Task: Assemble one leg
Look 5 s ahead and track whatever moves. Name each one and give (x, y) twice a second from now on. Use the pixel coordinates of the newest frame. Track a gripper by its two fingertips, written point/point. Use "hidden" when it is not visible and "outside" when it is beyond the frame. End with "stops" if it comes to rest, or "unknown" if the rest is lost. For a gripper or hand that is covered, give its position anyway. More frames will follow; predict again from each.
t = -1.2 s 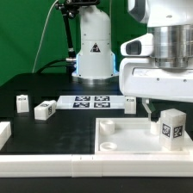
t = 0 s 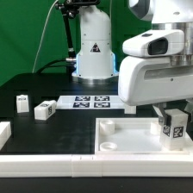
gripper: (163, 125)/(188, 121) (168, 124)/(183, 122) (163, 123)/(181, 124) (164, 122)/(178, 125) (158, 121)/(184, 126) (155, 123)/outside (154, 128)/(187, 123) (160, 127)/(180, 124) (163, 125)/(180, 125) (164, 124)/(180, 126) (166, 123)/(179, 127)

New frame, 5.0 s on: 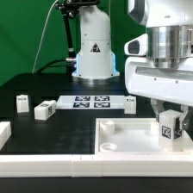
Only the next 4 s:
white table leg with markers: (171, 131) (173, 131) (173, 131) (173, 131) (173, 131) (173, 131) (167, 131) (155, 130) (155, 130)
white square tabletop: (144, 137) (144, 137) (144, 137) (144, 137) (144, 137) (144, 137) (139, 137) (127, 135) (127, 136)
gripper: (166, 123)/(179, 127) (157, 122)/(191, 128) (158, 125)/outside (157, 127)/(191, 123) (161, 127)/(185, 123) (165, 125)/(182, 125) (159, 124)/(176, 126) (147, 122)/(163, 127) (140, 120)/(172, 129)

